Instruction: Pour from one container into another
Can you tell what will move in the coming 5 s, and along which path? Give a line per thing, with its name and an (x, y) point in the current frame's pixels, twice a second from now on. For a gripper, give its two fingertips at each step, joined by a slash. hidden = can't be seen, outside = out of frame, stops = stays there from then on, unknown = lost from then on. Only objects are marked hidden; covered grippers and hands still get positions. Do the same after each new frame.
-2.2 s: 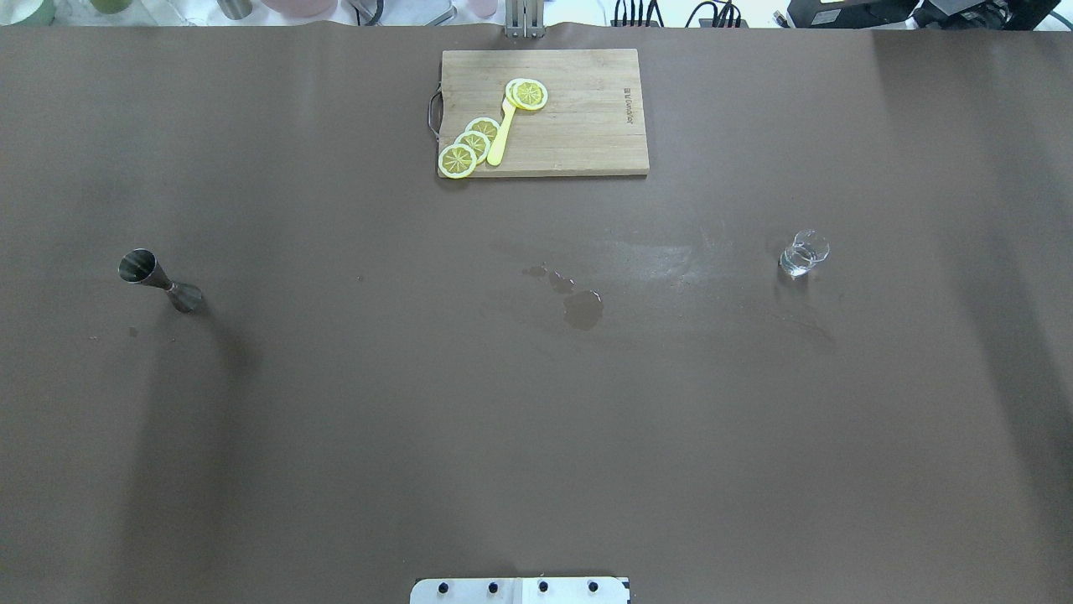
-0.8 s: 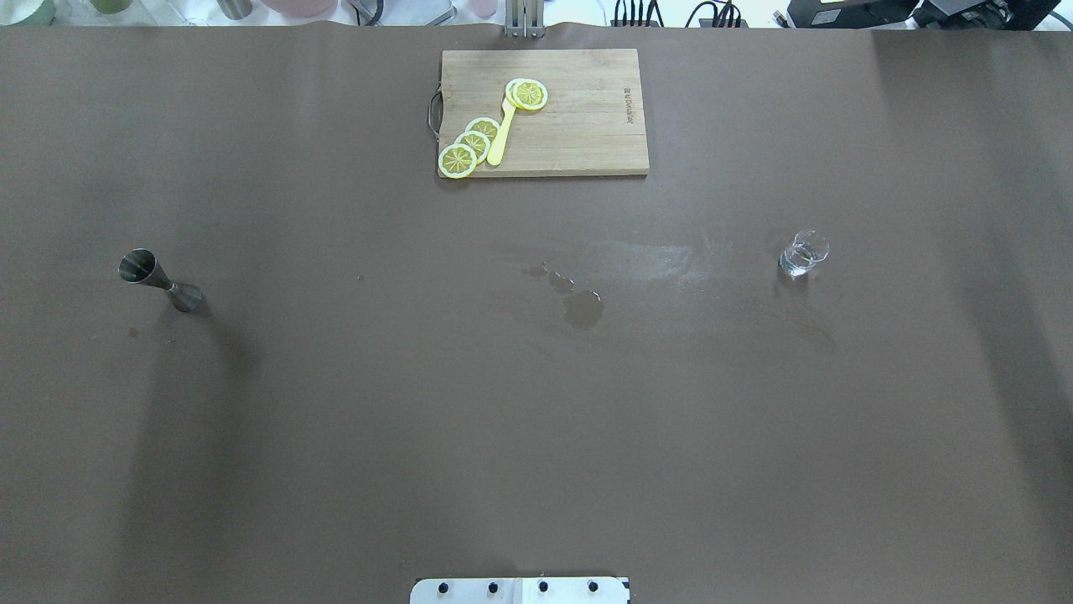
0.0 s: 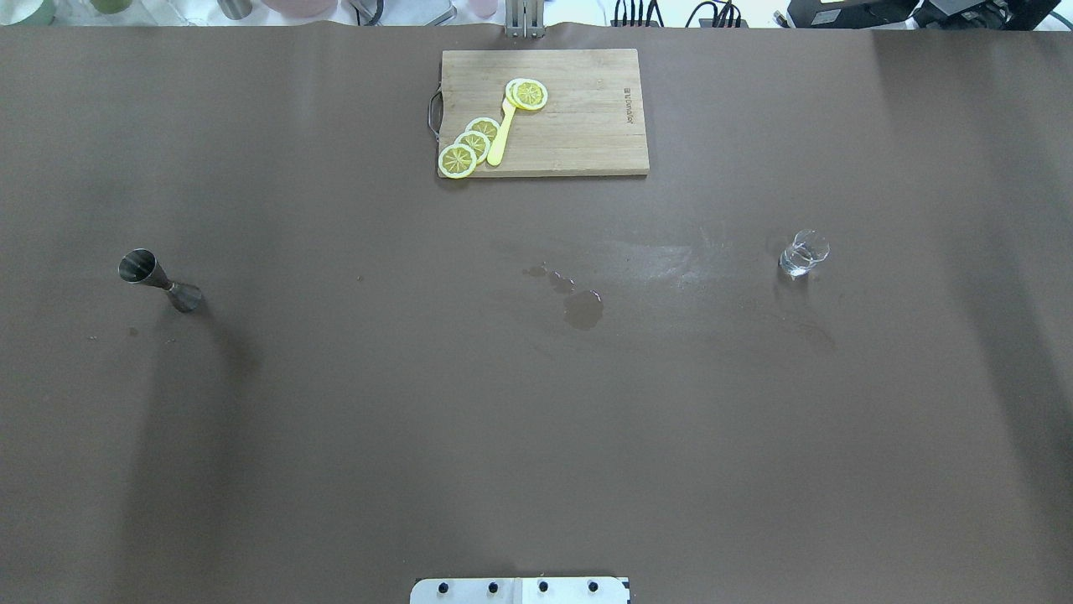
robot's left gripper: outside outside outside outside outside outside outside outside outside outside/(0, 314) (86, 272)/(100, 338)
robot's right gripper: outside outside outside outside outside (1031, 207)/outside (1002, 202)/(1052, 179) (976, 228)/(1012, 191) (956, 270)/(976, 223) (917, 283)/(925, 230) (893, 290)/(897, 234)

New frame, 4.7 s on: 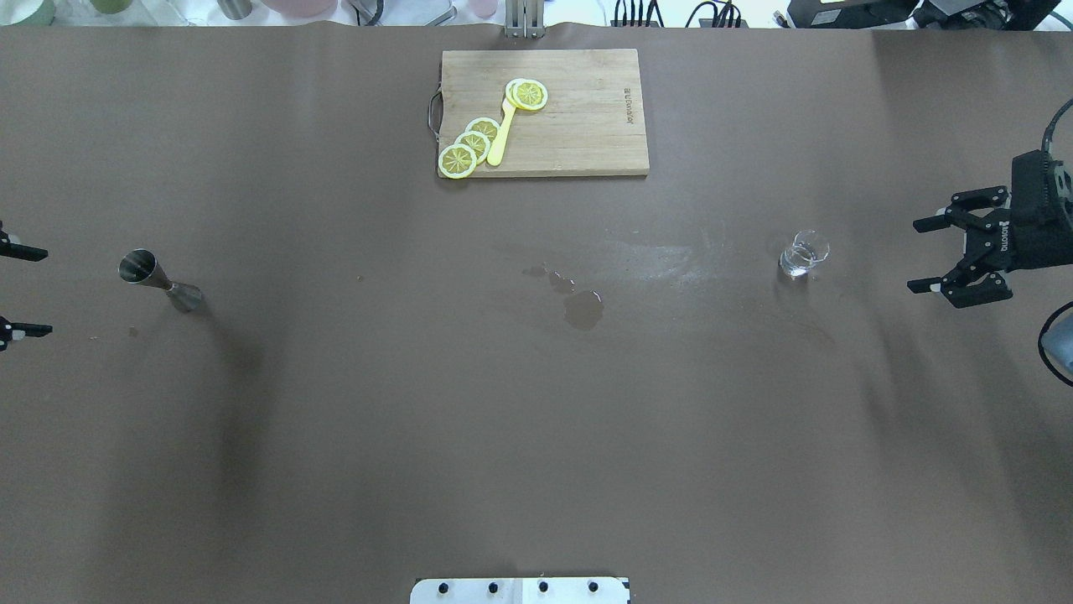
robot's left gripper: (46, 262)/(50, 331) (93, 274)/(118, 336) (66, 239)/(118, 295) (66, 239)/(130, 288) (42, 244)/(118, 277) (58, 263)/(131, 292) (76, 307)/(141, 333) (91, 334)/(156, 360) (80, 348)/(150, 360) (90, 357)/(159, 363) (106, 357)/(173, 362)
robot's right gripper: (907, 285)/(913, 229) (886, 294)/(888, 238) (876, 296)/(873, 239) (868, 281)/(860, 224) (860, 275)/(848, 220) (854, 267)/(839, 212) (841, 254)/(826, 200) (825, 263)/(808, 211) (815, 275)/(796, 224) (815, 280)/(794, 230) (814, 282)/(793, 236)

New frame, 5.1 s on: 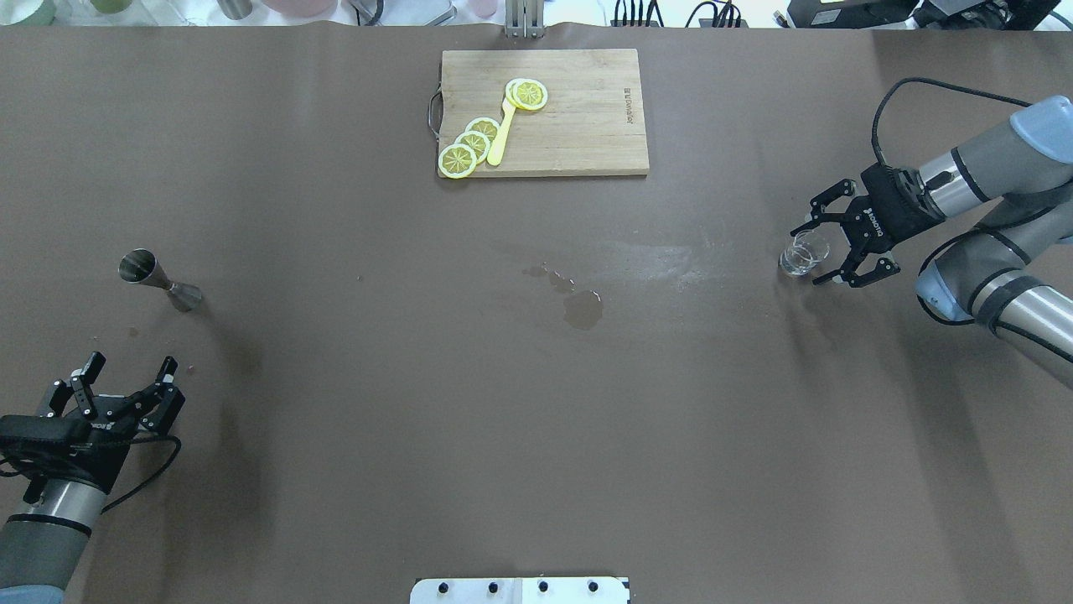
metal jigger: (161, 280) (161, 280) (161, 280) (163, 278) (184, 264) (299, 224) (439, 202) (532, 190) (575, 194) (616, 199) (631, 204)
small clear glass cup: (803, 255) (806, 257) (821, 241) (839, 222) (859, 197) (865, 190) (856, 184) (846, 164) (836, 132) (812, 103) (779, 100)
robot's left gripper: (106, 352)/(174, 356) (134, 316)/(196, 315) (138, 276)/(194, 272) (163, 266)/(179, 265) (181, 250)/(196, 249) (303, 213)/(318, 215) (442, 189)/(456, 196) (532, 178)/(546, 187) (581, 182)/(596, 192) (620, 191)/(634, 201) (629, 197)/(643, 207)
robot's right gripper: (813, 282)/(793, 237) (809, 279)/(792, 244) (812, 270)/(799, 242) (836, 240)/(824, 211) (855, 215)/(845, 187) (857, 208)/(850, 181) (851, 205)/(846, 180) (839, 184)/(833, 157) (832, 152)/(826, 121) (802, 122)/(797, 88) (773, 125)/(767, 89)

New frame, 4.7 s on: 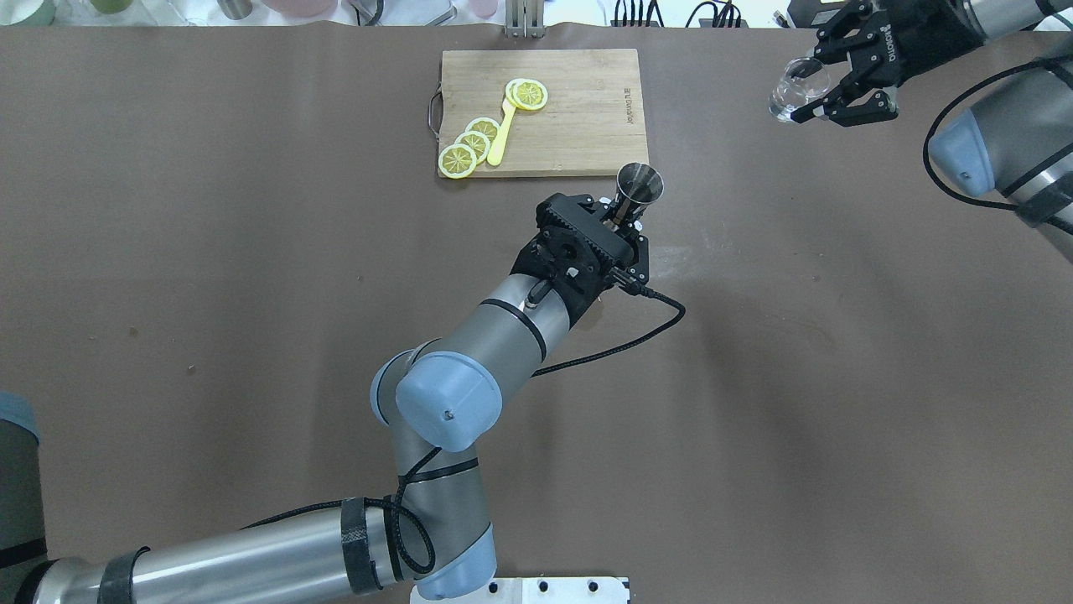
metal jigger: (632, 201) (631, 206) (623, 211) (614, 216) stops
small clear glass cup: (800, 92) (765, 106) (746, 124) (728, 143) (715, 164) (706, 159) (701, 159) (688, 176) (674, 192) (662, 182) hidden
robot's left gripper: (629, 195)/(643, 205) (628, 198)/(641, 209) (622, 204)/(636, 214) (611, 210)/(624, 220) stops
robot's right gripper: (790, 118)/(785, 83) (761, 132)/(754, 95) (730, 157)/(721, 117) (725, 175)/(714, 134) (720, 196)/(709, 157) (715, 191)/(704, 153) (716, 192)/(706, 154) (704, 212)/(694, 174) (695, 226)/(685, 189) (683, 217)/(674, 180) (670, 208)/(662, 173)

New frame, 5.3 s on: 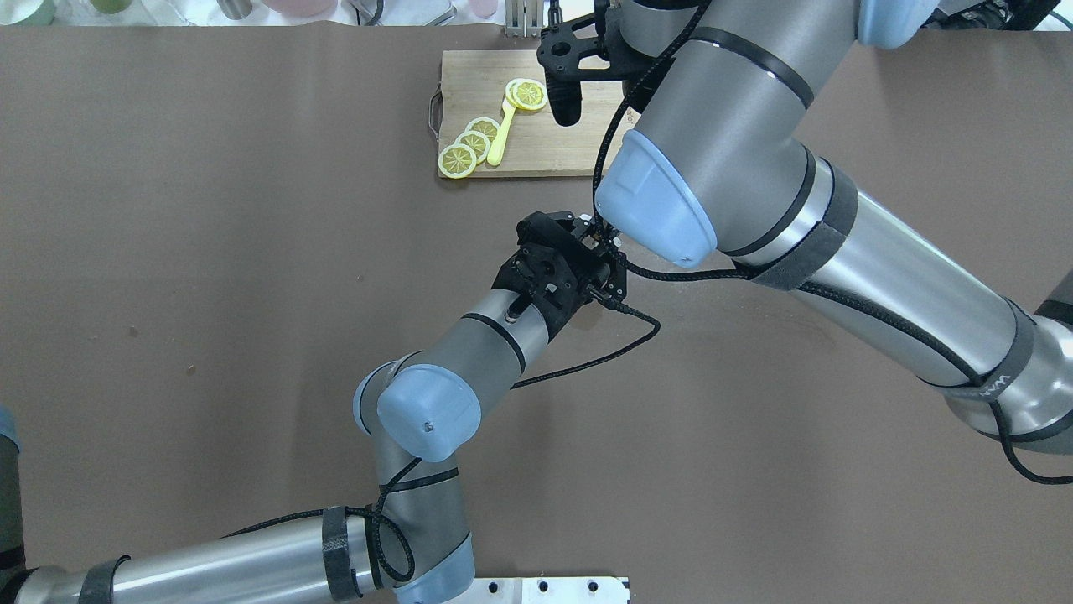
robot's right gripper: (667, 206)/(659, 170) (674, 207)/(664, 171) (680, 219)/(670, 183) (680, 227)/(669, 191) (680, 231)/(669, 195) (672, 237)/(662, 202) (670, 240)/(660, 205) (678, 237)/(666, 203) (685, 231)/(673, 196) stops

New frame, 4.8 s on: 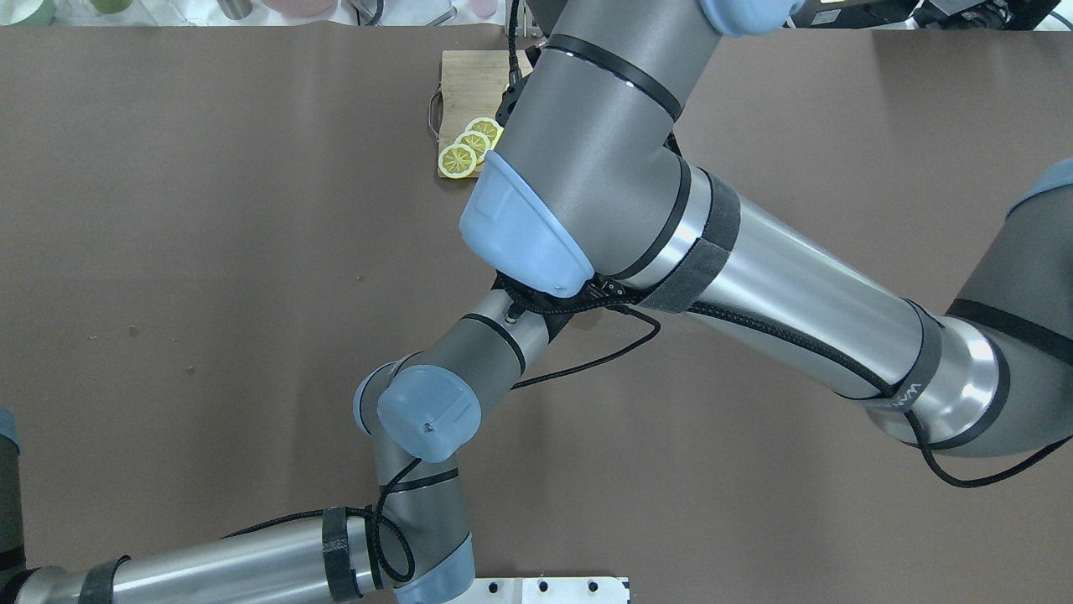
small clear glass cup: hidden hidden hidden hidden (679, 203) (686, 196) (689, 186) hidden hidden hidden (766, 161)
robot's right gripper: (688, 228)/(676, 194) (678, 229)/(667, 196) (677, 230)/(665, 199) (683, 227)/(669, 197) (686, 224)/(672, 193) (692, 214)/(677, 184) (695, 205)/(680, 175) (691, 184)/(675, 155) (688, 172)/(672, 141) (744, 180)/(724, 146) (804, 192)/(783, 154)

